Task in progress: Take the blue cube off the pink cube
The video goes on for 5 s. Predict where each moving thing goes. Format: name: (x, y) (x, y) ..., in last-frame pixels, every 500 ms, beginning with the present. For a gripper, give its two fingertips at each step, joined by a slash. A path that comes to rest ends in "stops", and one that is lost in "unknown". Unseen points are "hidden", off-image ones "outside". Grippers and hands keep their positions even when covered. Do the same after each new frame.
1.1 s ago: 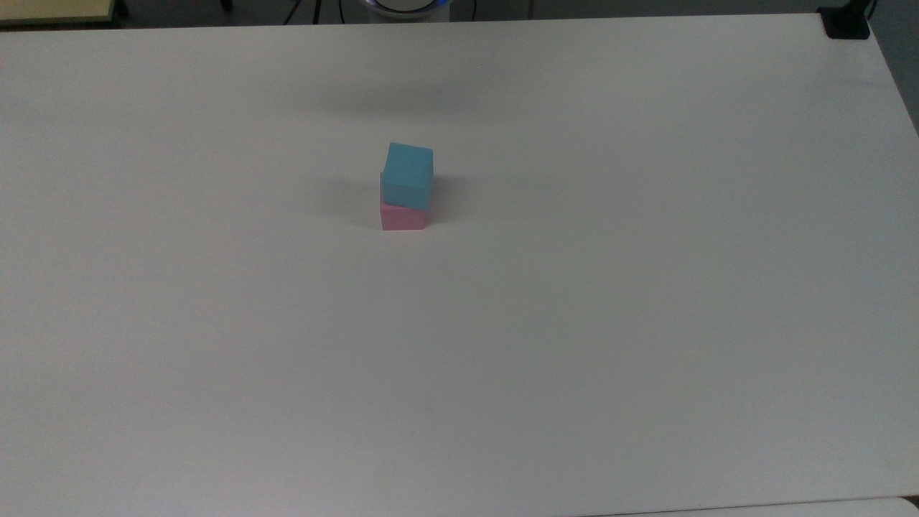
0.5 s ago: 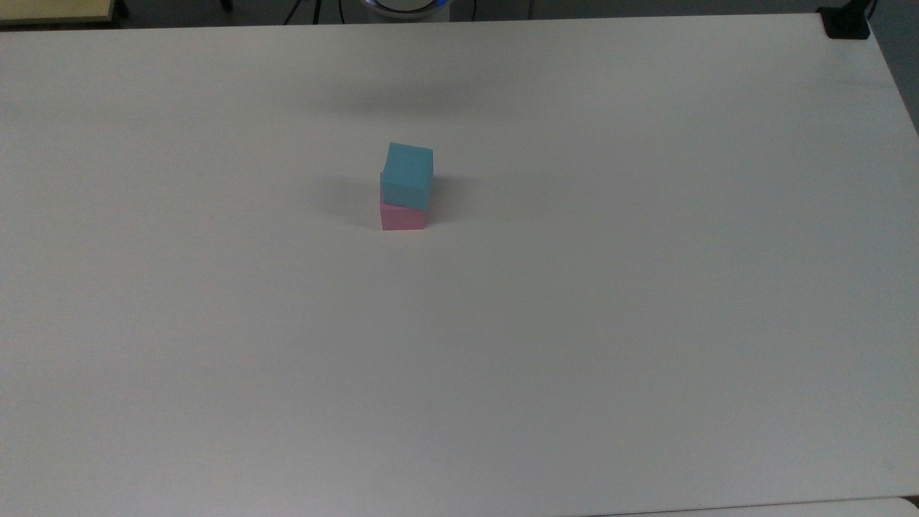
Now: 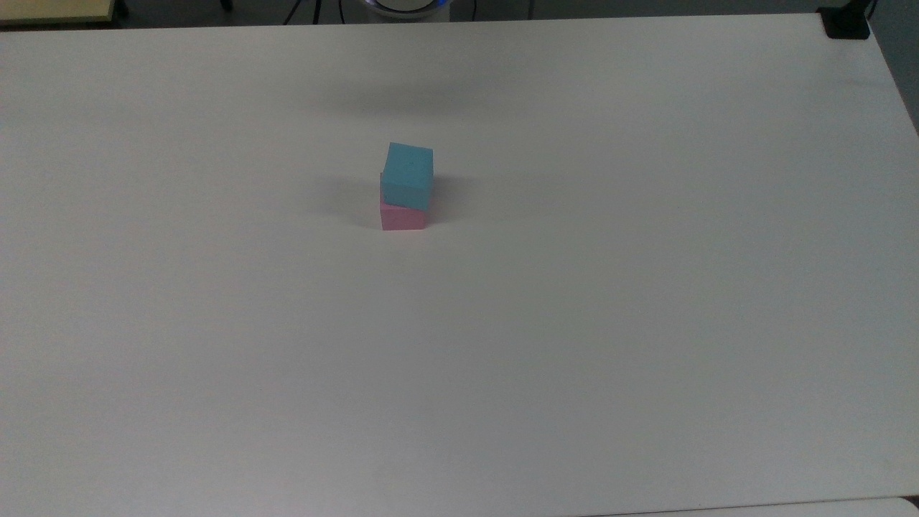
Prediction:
blue cube: (408, 177) (408, 177) (408, 177) (408, 177) (415, 177) (427, 178) (459, 177) (531, 184) (542, 205) stops
gripper: outside (251, 17)/(331, 24) (330, 116)/(402, 118) (378, 162)/(443, 173) (380, 167)/(443, 177) (404, 172)/(442, 177) (437, 170)/(477, 173) (513, 184)/(551, 185) (525, 203)/(561, 203) (512, 197)/(572, 199) (450, 80)/(520, 92)

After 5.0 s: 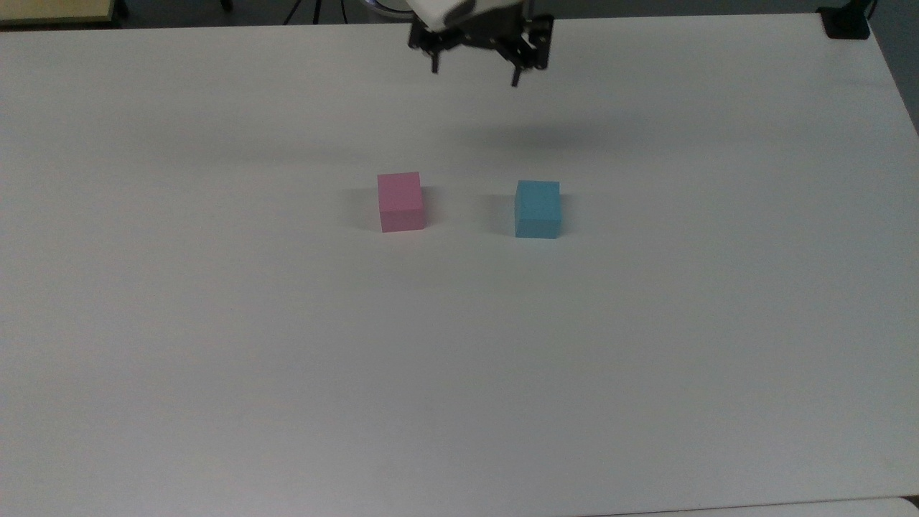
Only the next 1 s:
gripper: (440, 68)/(511, 82) outside outside

